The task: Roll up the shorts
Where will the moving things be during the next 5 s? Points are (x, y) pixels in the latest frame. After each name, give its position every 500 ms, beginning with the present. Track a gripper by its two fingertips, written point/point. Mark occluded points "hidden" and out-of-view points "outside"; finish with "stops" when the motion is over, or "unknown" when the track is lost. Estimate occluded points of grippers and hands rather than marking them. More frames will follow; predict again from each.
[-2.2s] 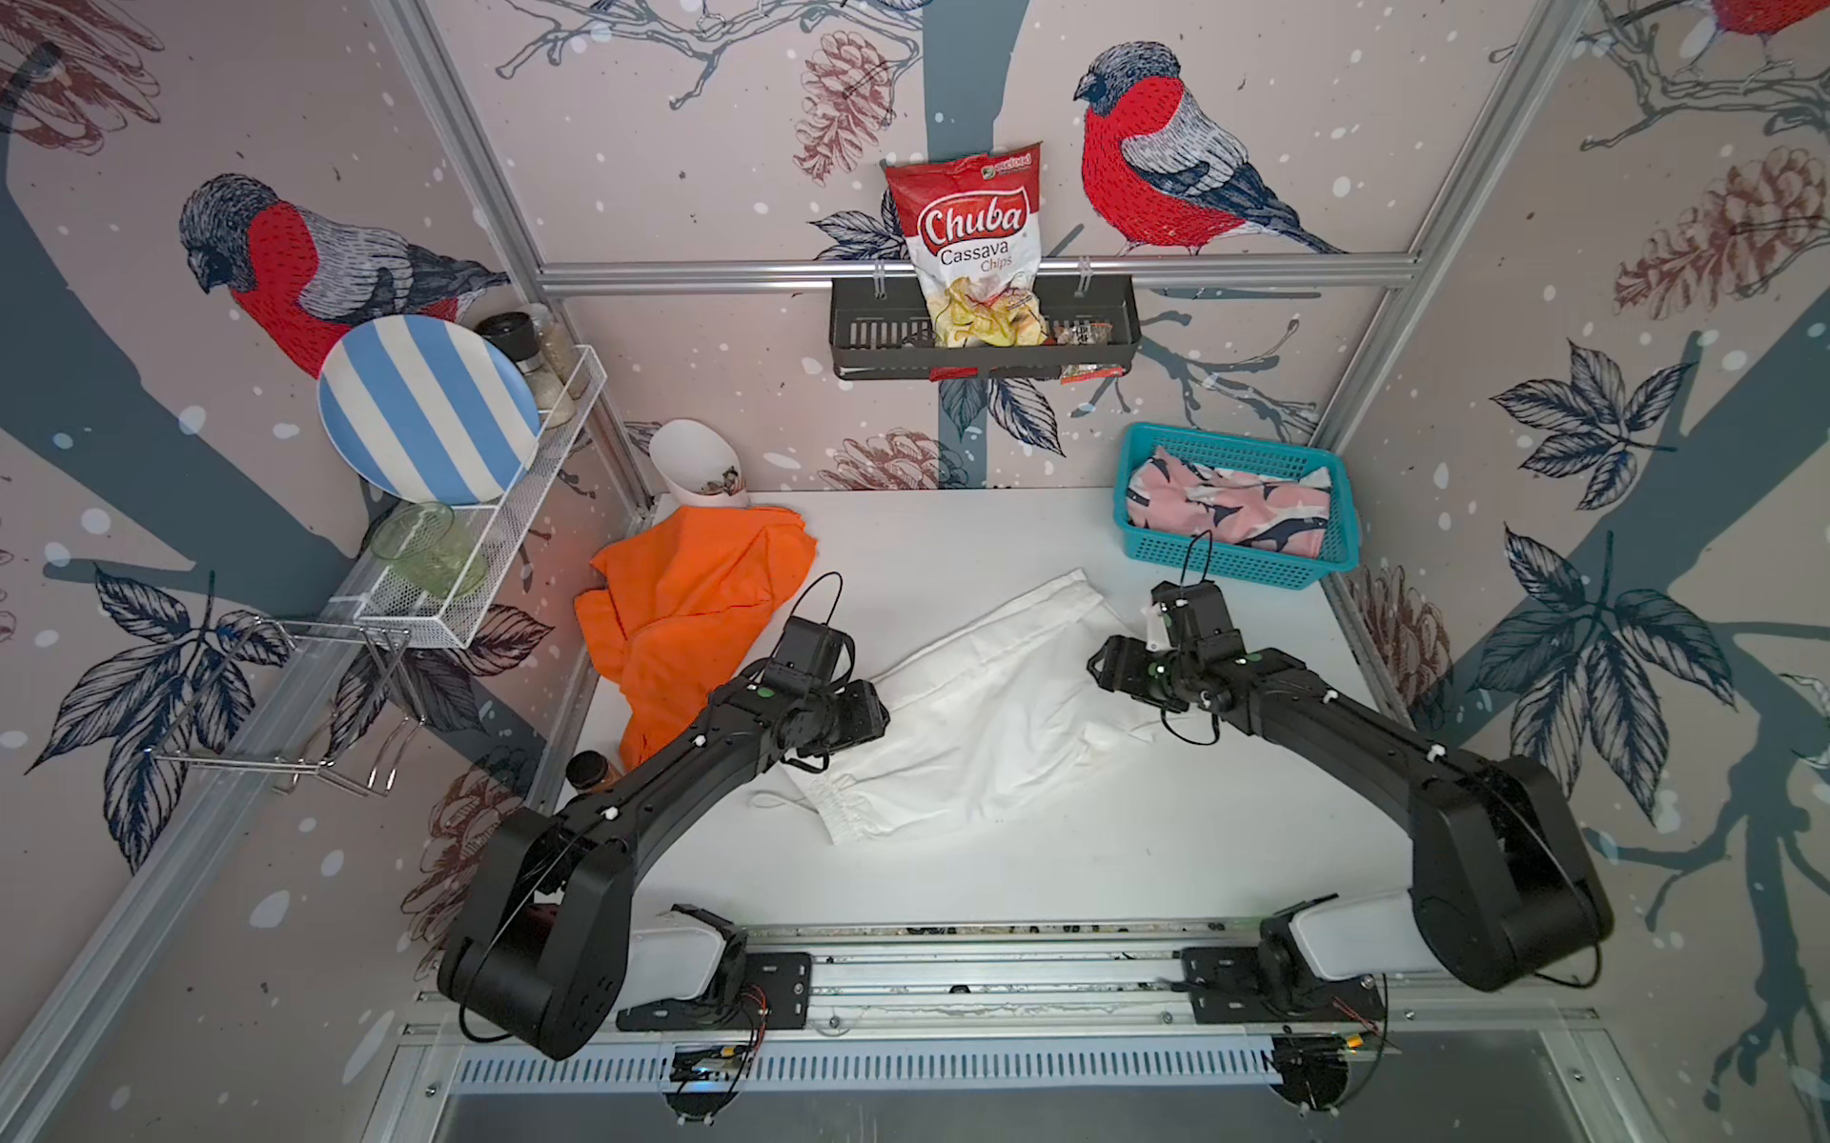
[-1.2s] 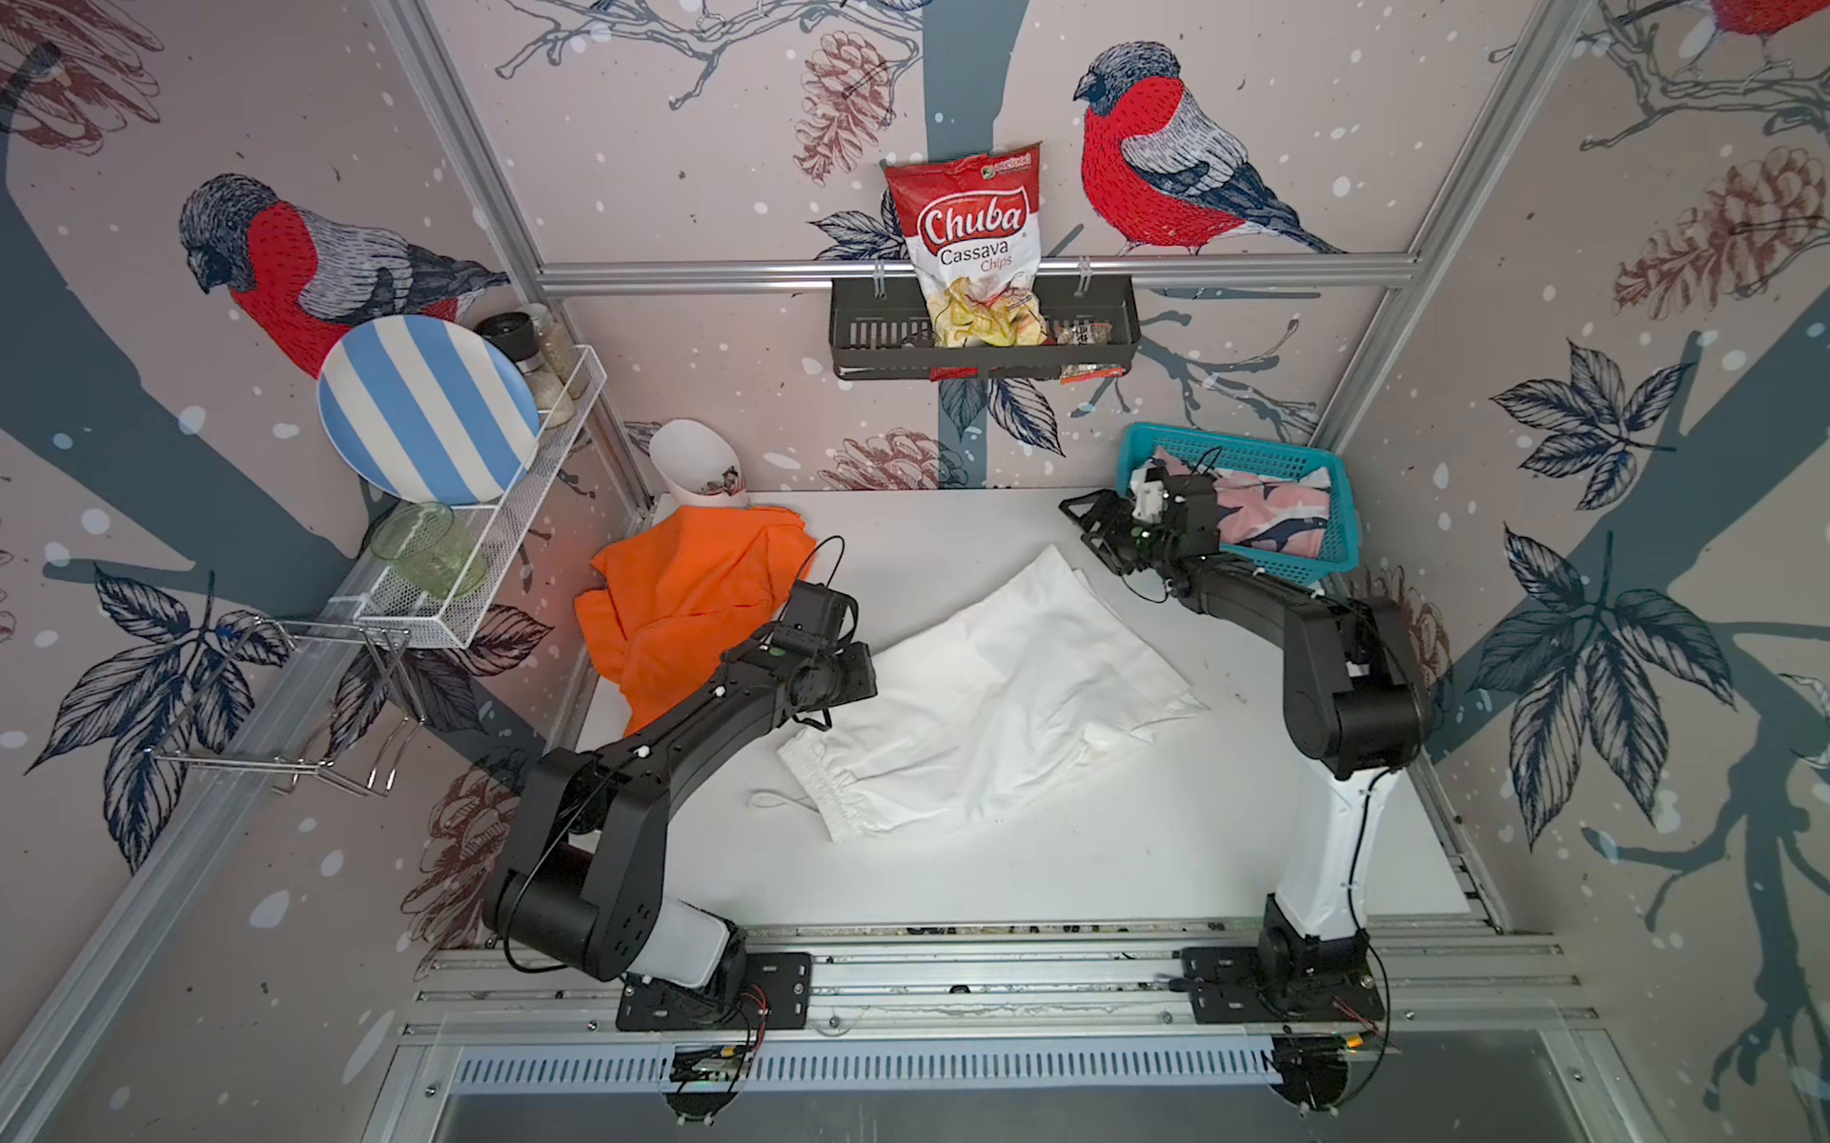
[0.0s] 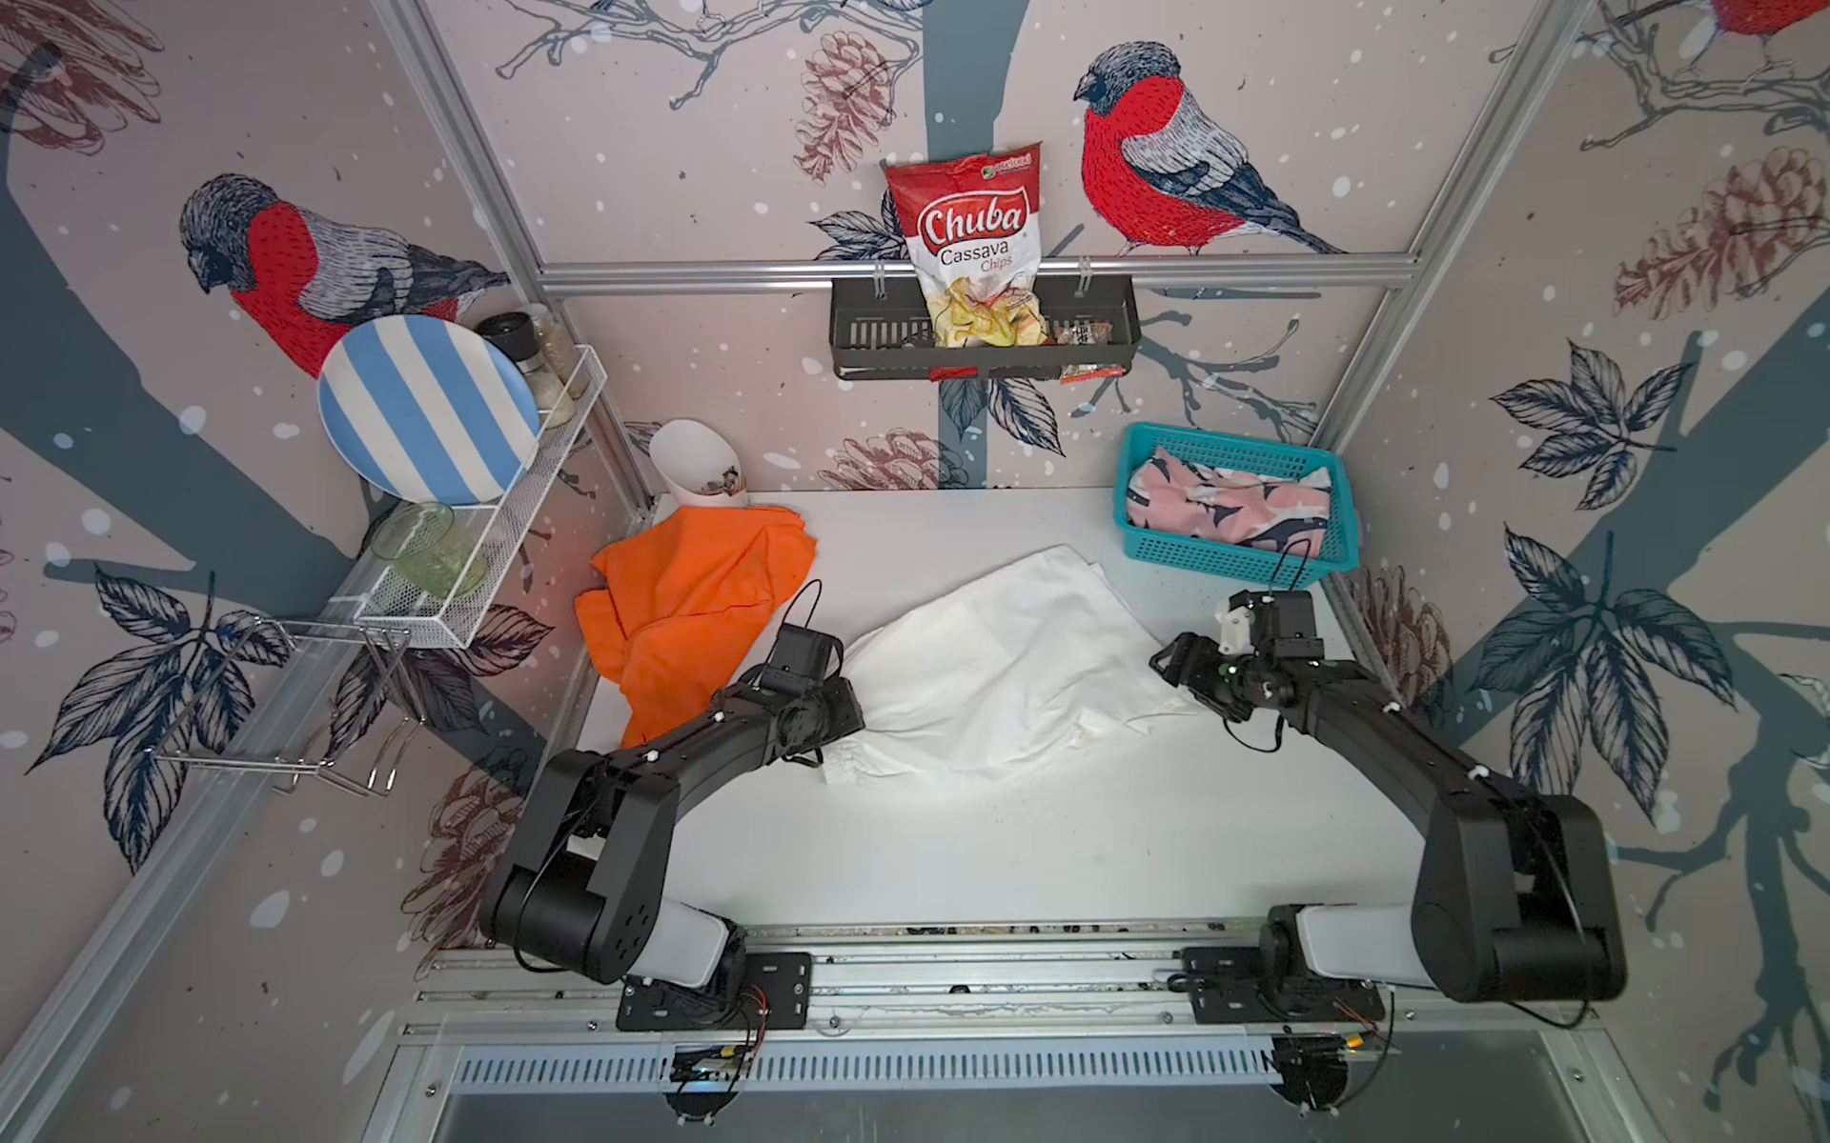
robot's left gripper: (829, 723)/(858, 710) (821, 705)/(853, 693) (838, 755)/(870, 744) (850, 789)/(880, 778) (850, 788)/(879, 775) (866, 718)/(898, 709) (876, 740)/(904, 732) (946, 821)/(977, 816) (885, 789)/(920, 782) (905, 776)/(936, 770) (896, 763)/(926, 756)
robot's right gripper: (1151, 663)/(1189, 687) (1176, 693)/(1209, 717) (1167, 676)/(1184, 692) (1203, 622)/(1205, 623) (1222, 719)/(1226, 724) (1124, 643)/(1160, 662) (1043, 663)/(1073, 676) (991, 596)/(1014, 602) (991, 687)/(1023, 687) (993, 704)/(1023, 705) (975, 768)/(1015, 704)

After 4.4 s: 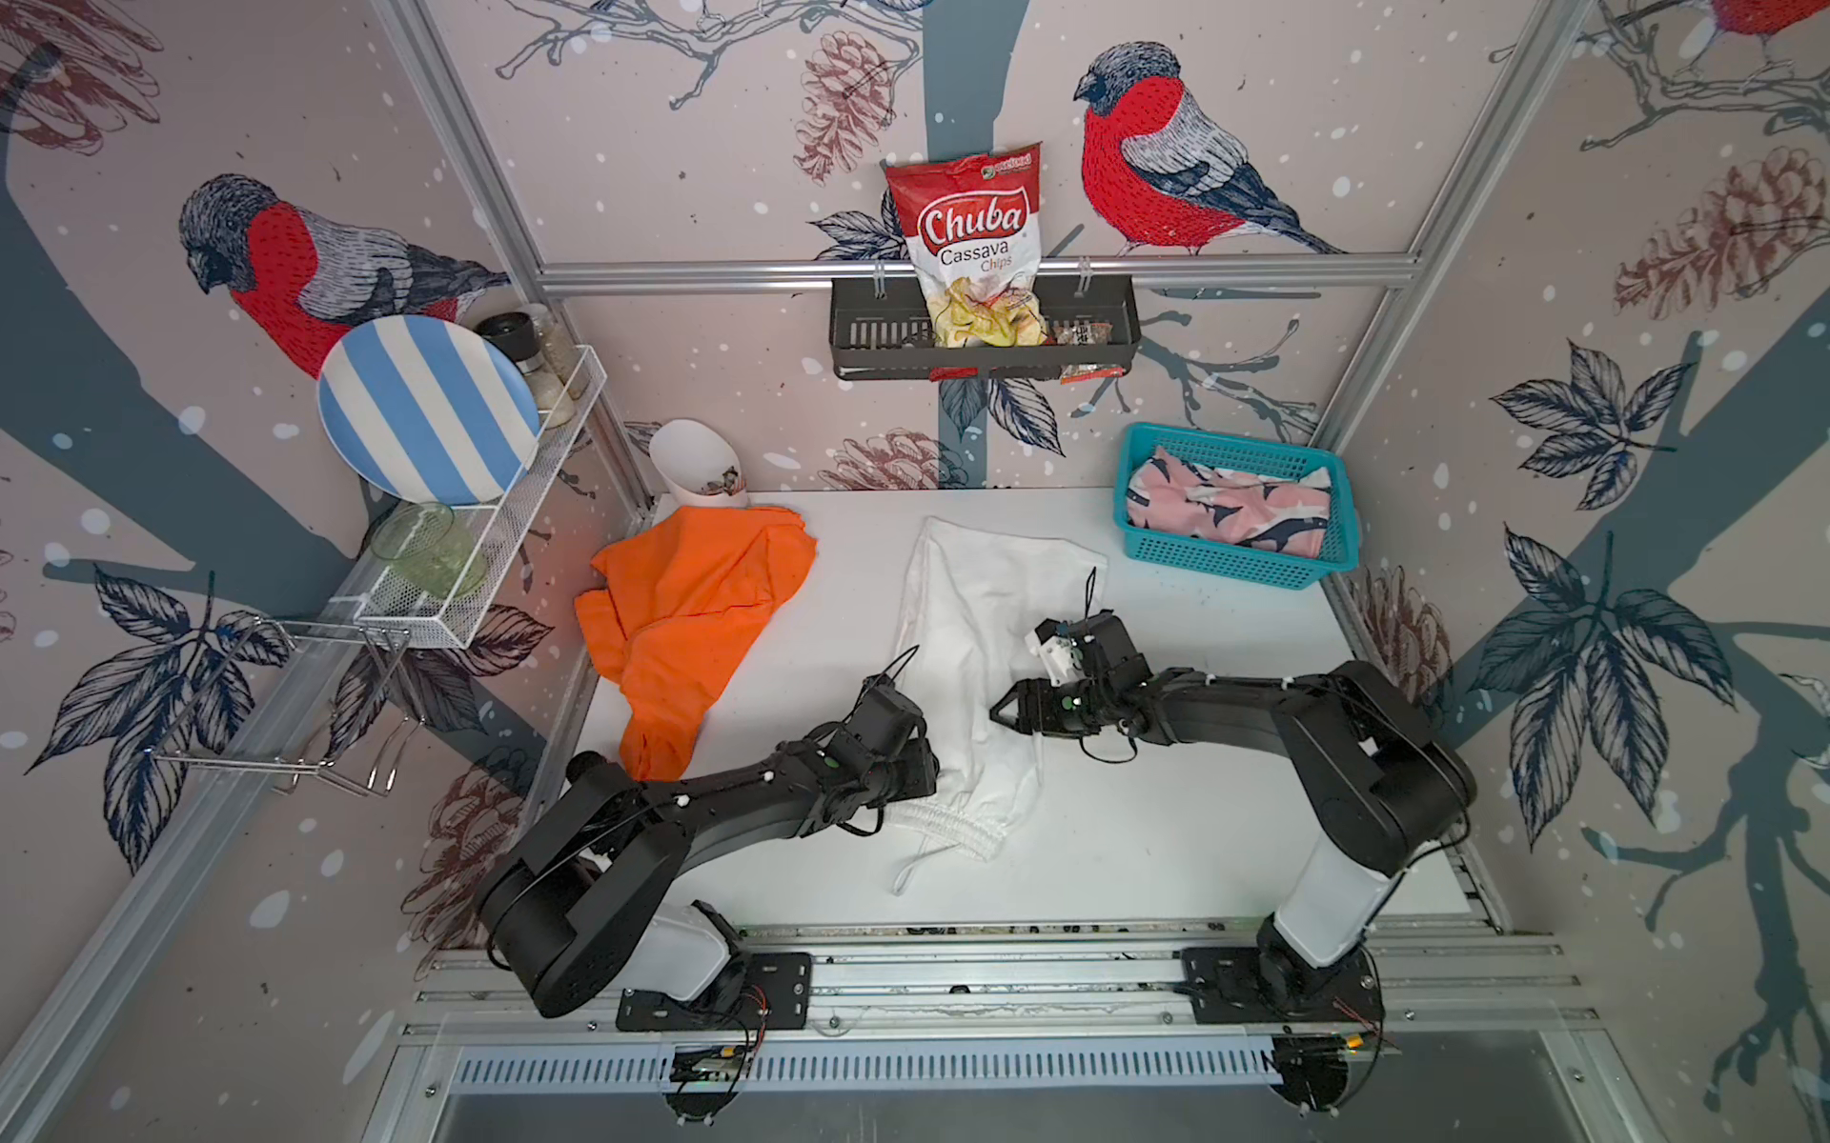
robot's left gripper: (903, 780)/(934, 774) (896, 764)/(926, 756) (897, 759)/(925, 752) (898, 759)/(925, 753) (882, 776)/(913, 768) (867, 750)/(905, 742) (866, 771)/(906, 761) (891, 766)/(915, 761) (891, 747)/(909, 744) stops
robot's right gripper: (994, 717)/(1023, 721) (983, 716)/(1029, 674) (1002, 856)/(1010, 776) (973, 820)/(976, 766) (962, 808)/(962, 806) (980, 789)/(981, 783) (977, 762)/(980, 761) (984, 757)/(989, 758) (973, 729)/(1002, 721) (943, 729)/(980, 699) (918, 760)/(947, 733)

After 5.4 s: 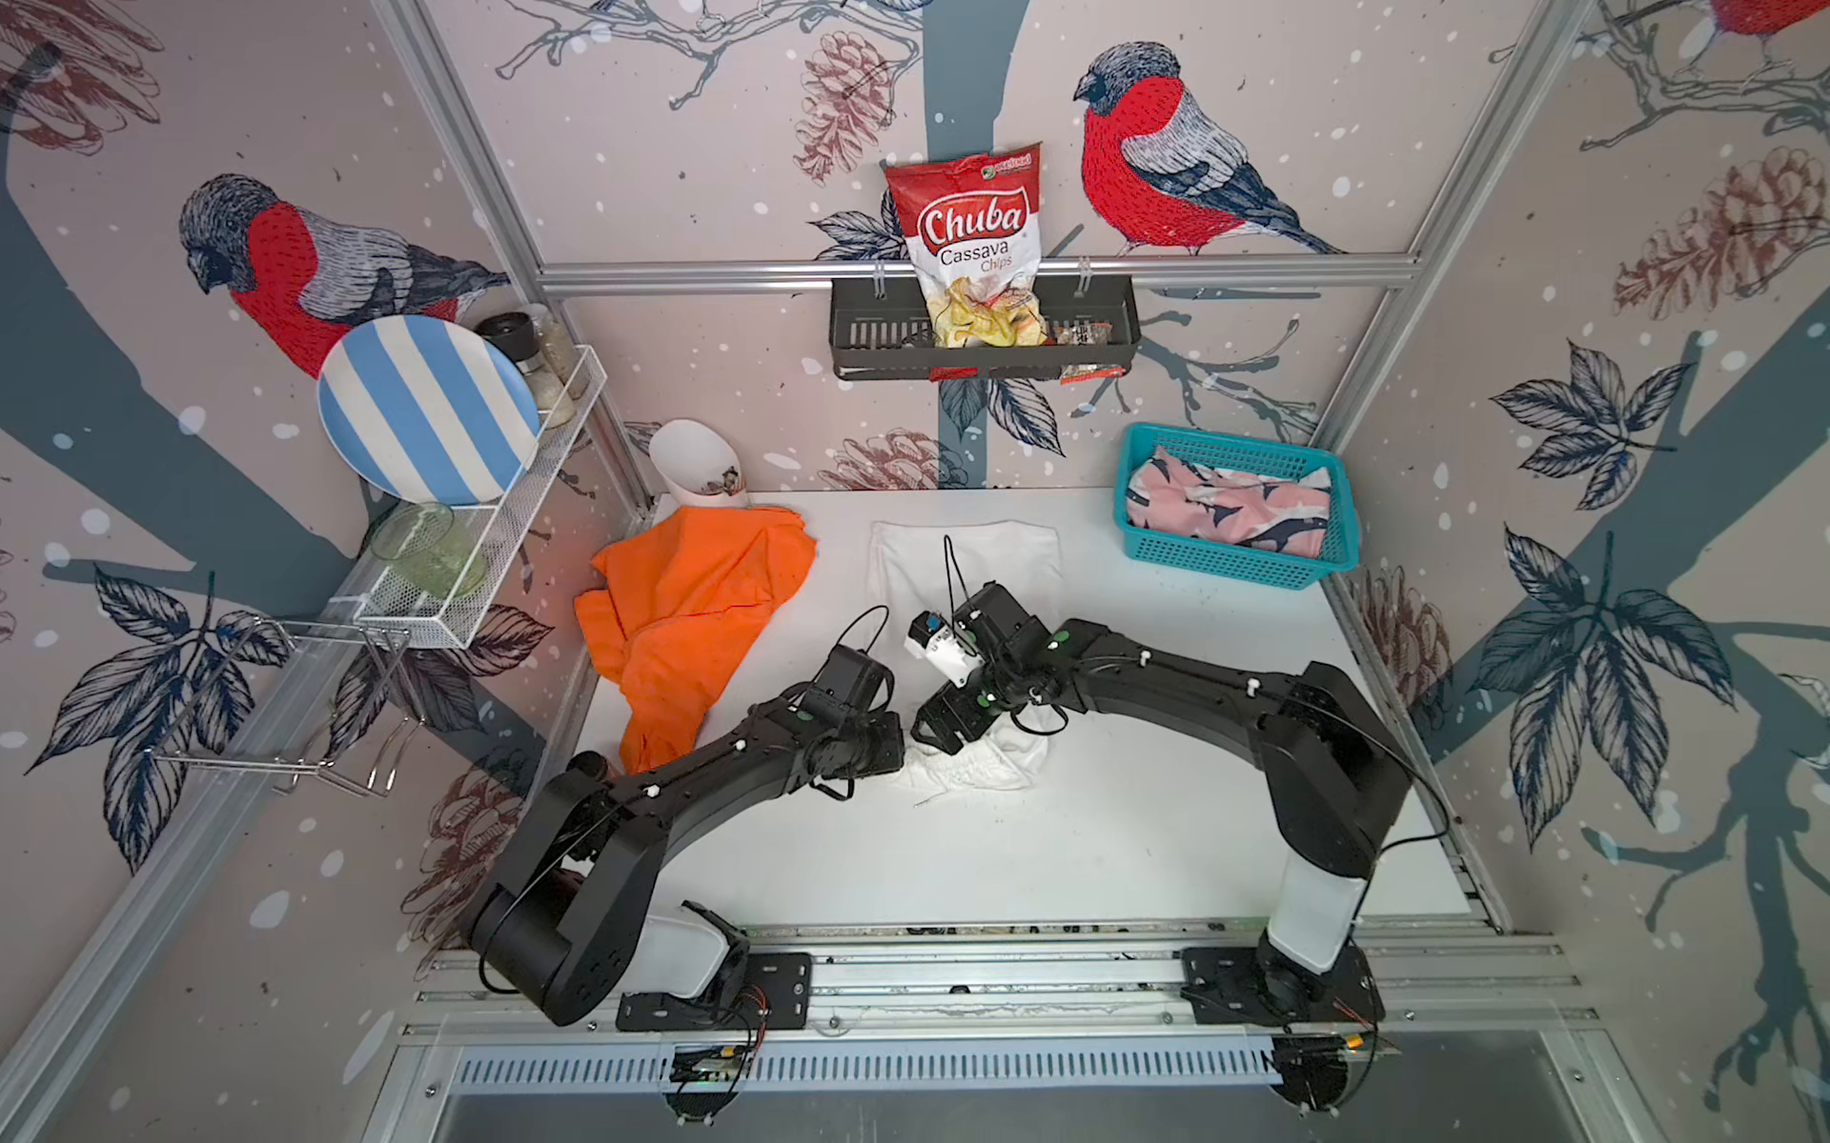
white shorts: (961, 654) (962, 665) (964, 676) (968, 674) (974, 671) (979, 670) (984, 677) (990, 684) (997, 690) stops
robot's left gripper: (884, 752)/(902, 749) (886, 744)/(904, 741) (878, 732)/(896, 728) (881, 766)/(903, 761) (877, 778)/(896, 773) (874, 770)/(893, 764) (870, 768)/(889, 763) (844, 748)/(877, 738) (845, 780)/(896, 759) (882, 775)/(888, 772) (883, 768)/(885, 767)
robot's right gripper: (915, 736)/(952, 698) (920, 771)/(938, 747) (912, 769)/(915, 766) (913, 786)/(920, 783) (939, 738)/(976, 713) (968, 840)/(974, 762) (969, 794)/(968, 776) (937, 818)/(940, 807) (940, 821)/(944, 817) (929, 831)/(945, 816) (898, 848)/(941, 777)

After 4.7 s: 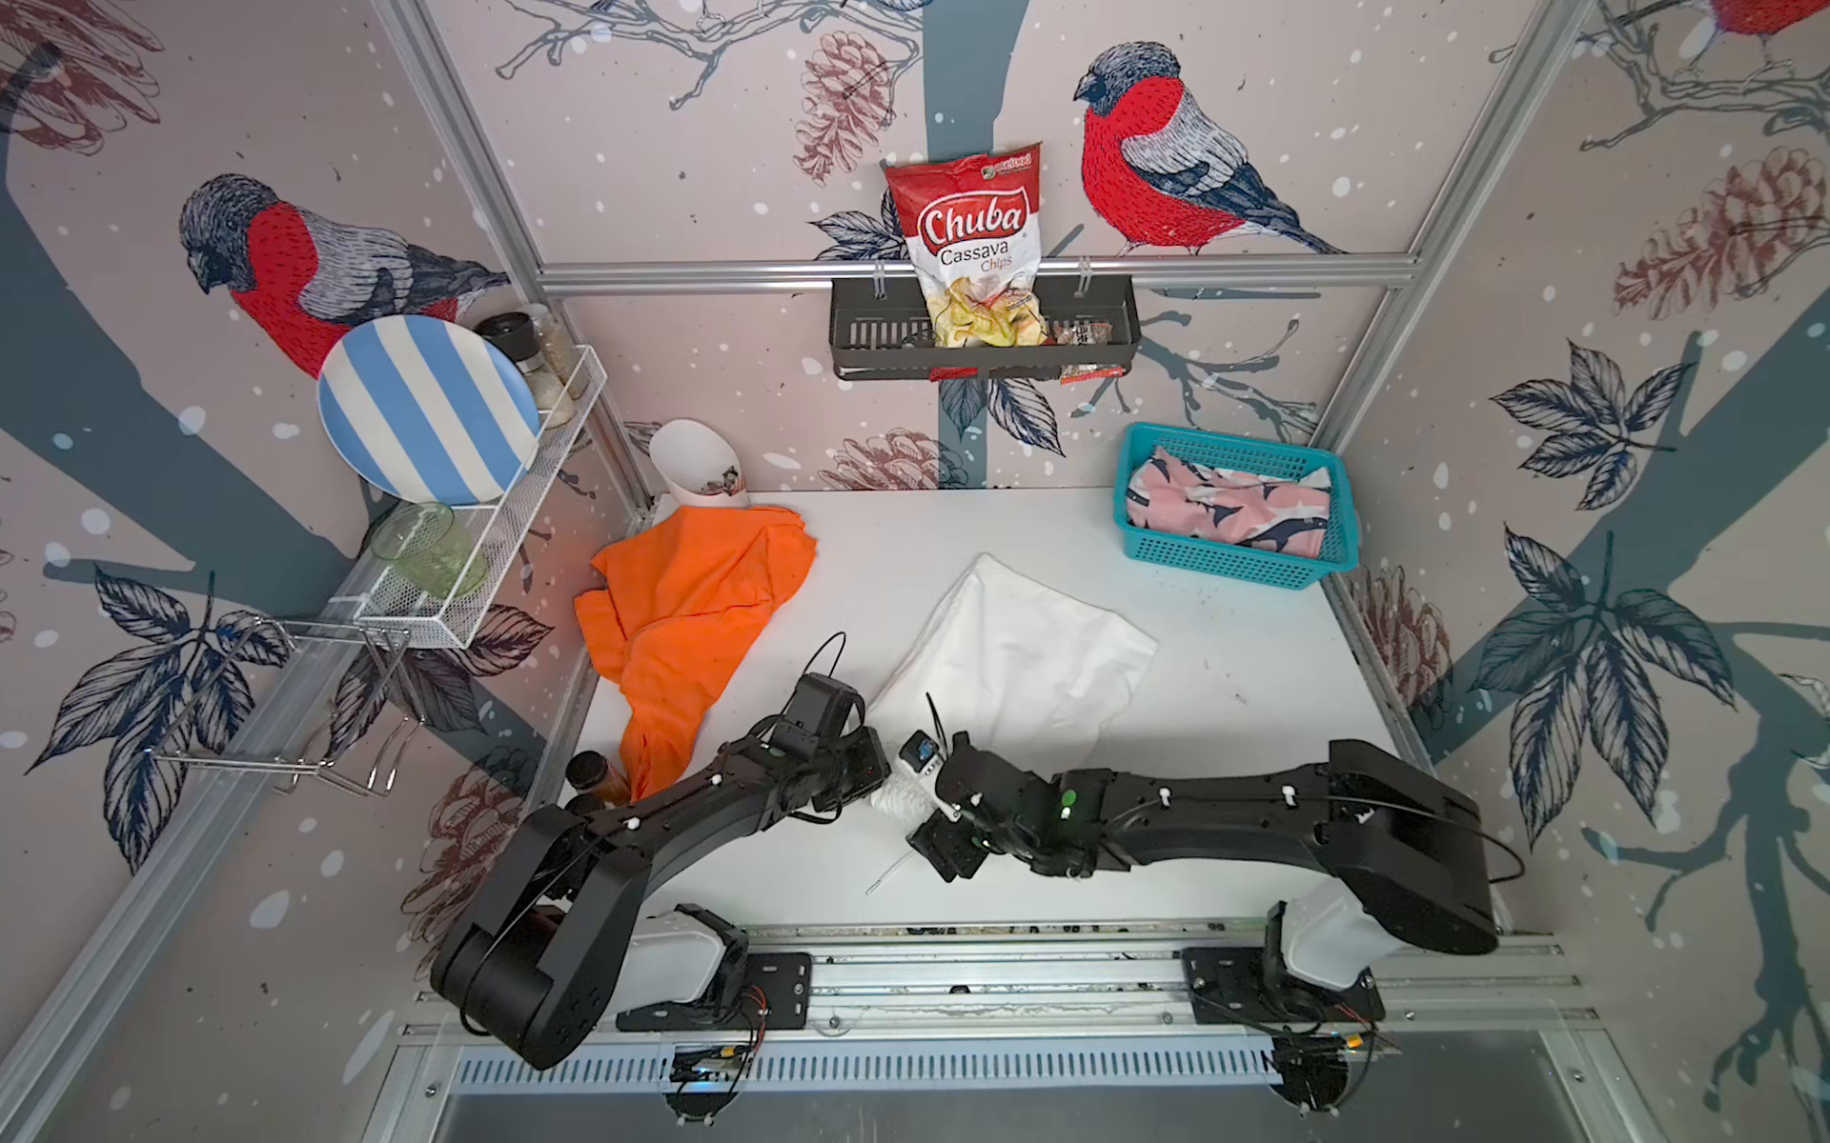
robot's left gripper: (884, 770)/(886, 769) (883, 767)/(885, 766) (860, 752)/(890, 736) (868, 742)/(909, 727) (877, 754)/(916, 742) (884, 746)/(915, 738) (884, 745)/(916, 738) (883, 736)/(916, 728) (839, 723)/(879, 710) (849, 750)/(898, 732) (869, 785)/(920, 758)
robot's right gripper: (910, 840)/(947, 794) (915, 829)/(944, 773) (938, 807)/(942, 802) (965, 798)/(968, 799) (967, 796)/(970, 798) (950, 765)/(992, 750) (933, 813)/(982, 761) (962, 790)/(990, 762) (939, 810)/(940, 808) (951, 816)/(952, 816) (929, 817)/(931, 816)

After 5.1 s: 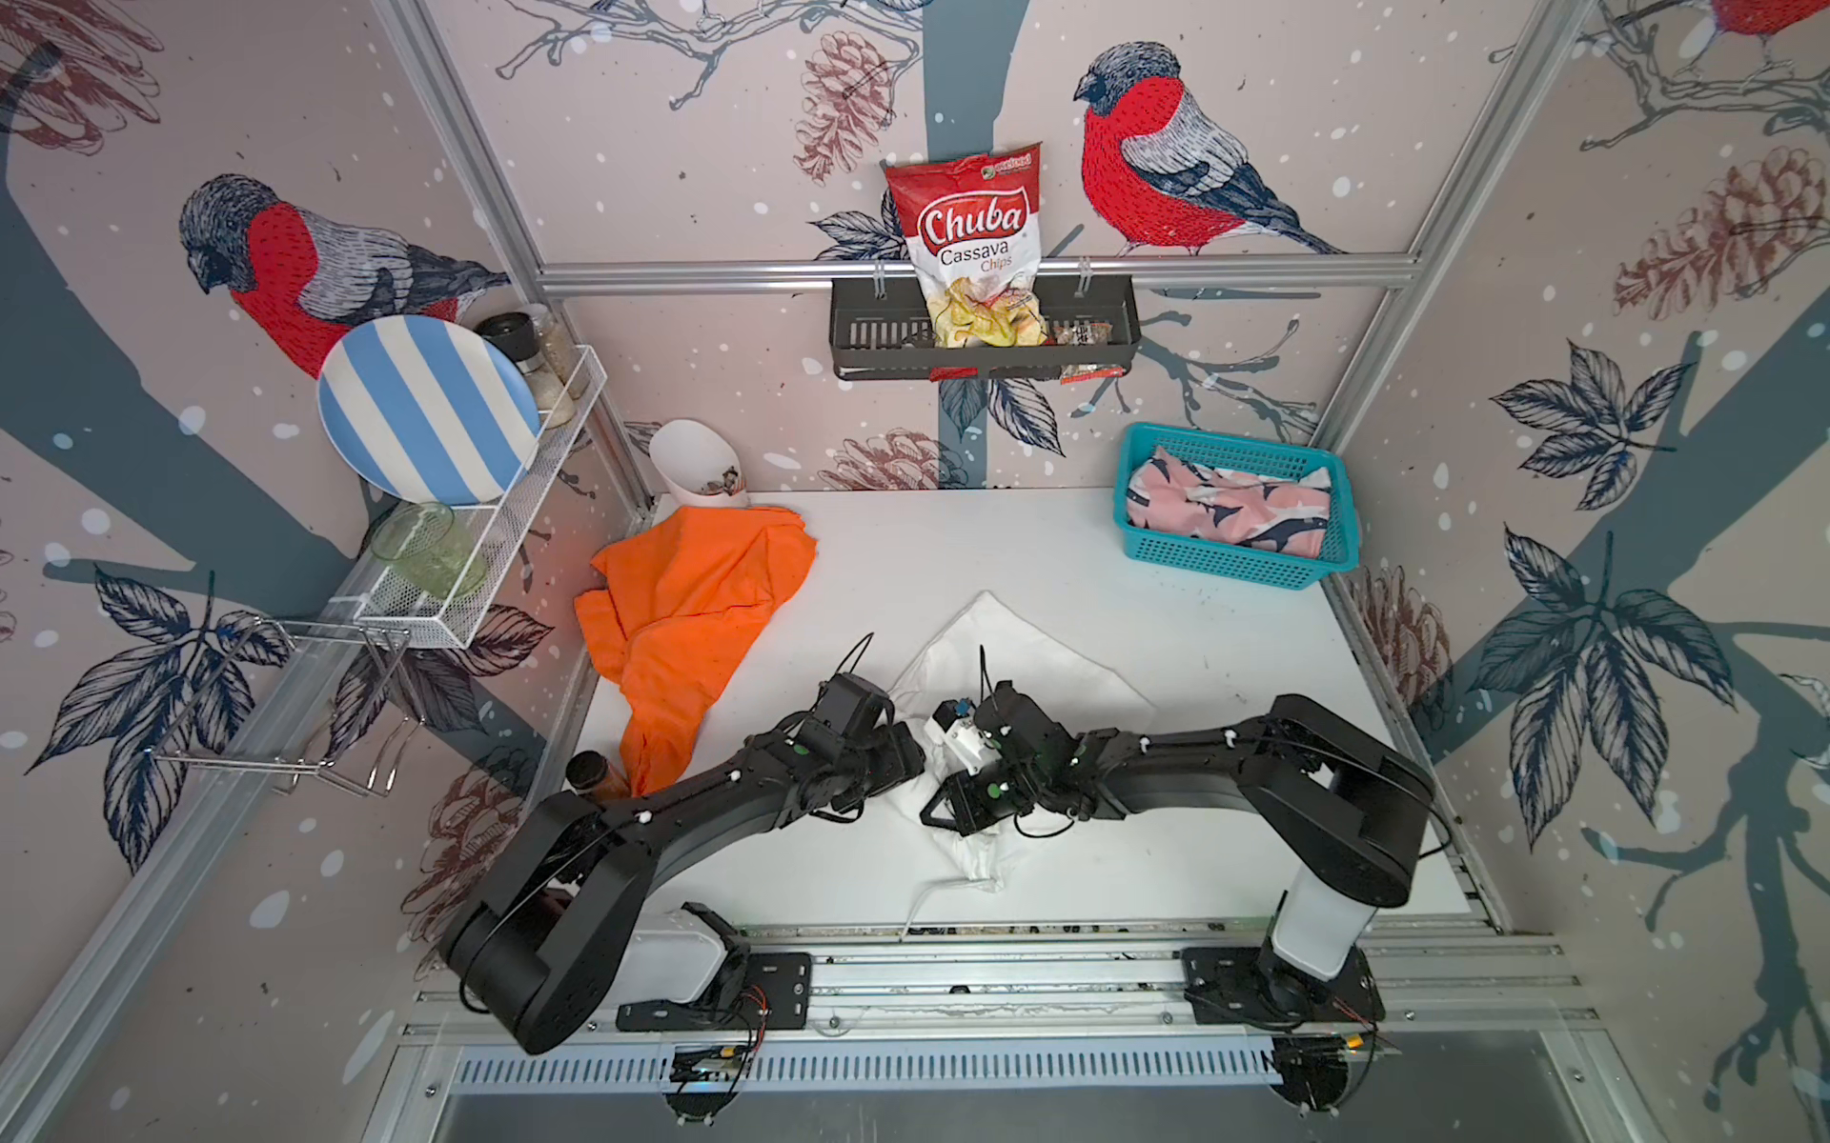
robot's left gripper: (876, 780)/(921, 756) (896, 759)/(904, 755) (884, 764)/(899, 757) (849, 729)/(889, 710) (888, 732)/(933, 717) (896, 720)/(922, 713) (891, 719)/(920, 712) (860, 694)/(883, 686) (854, 687)/(901, 669) (892, 746)/(931, 729) (897, 737)/(935, 721)
robot's right gripper: (922, 821)/(926, 820) (886, 833)/(947, 782) (933, 824)/(952, 808) (962, 813)/(963, 813) (993, 804)/(995, 806) (956, 778)/(1021, 762) (957, 825)/(1017, 778) (967, 832)/(971, 829) (970, 821)/(982, 823) (948, 782)/(1012, 763) (940, 821)/(1002, 775)

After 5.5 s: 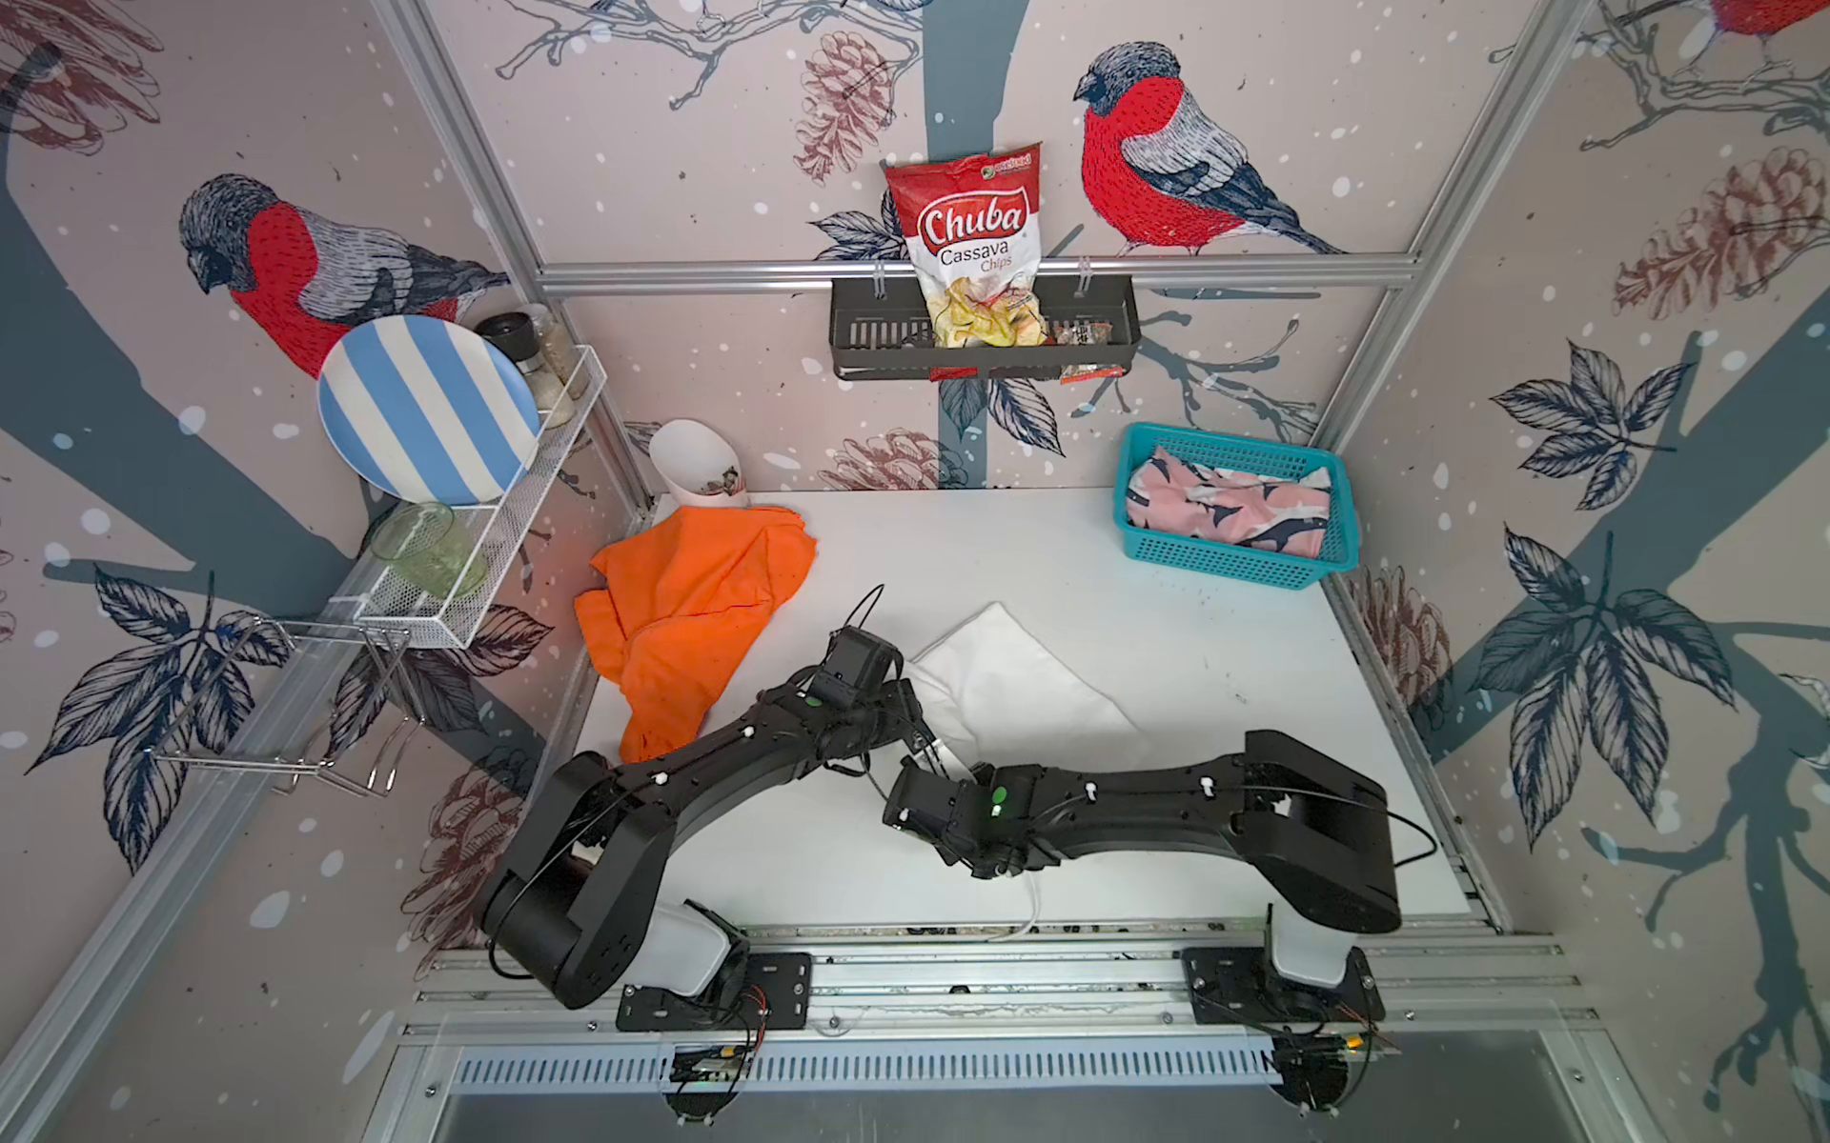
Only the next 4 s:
white shorts: (1015, 740) (994, 744) (992, 746) (992, 744) (992, 743) (989, 747) (976, 761) stops
robot's left gripper: (876, 727)/(921, 710) (844, 720)/(891, 700) (854, 746)/(902, 725) (867, 738)/(908, 724) (869, 741)/(910, 729) (867, 736)/(910, 723) (833, 709)/(881, 693) (845, 732)/(897, 715) (858, 729)/(903, 715)
robot's right gripper: (956, 797)/(959, 795) (954, 812)/(958, 810) (959, 816)/(961, 817) (952, 793)/(987, 794) (920, 799)/(989, 760) (968, 806)/(992, 786) (934, 824)/(942, 820) (953, 816)/(957, 819) (952, 790)/(984, 793)

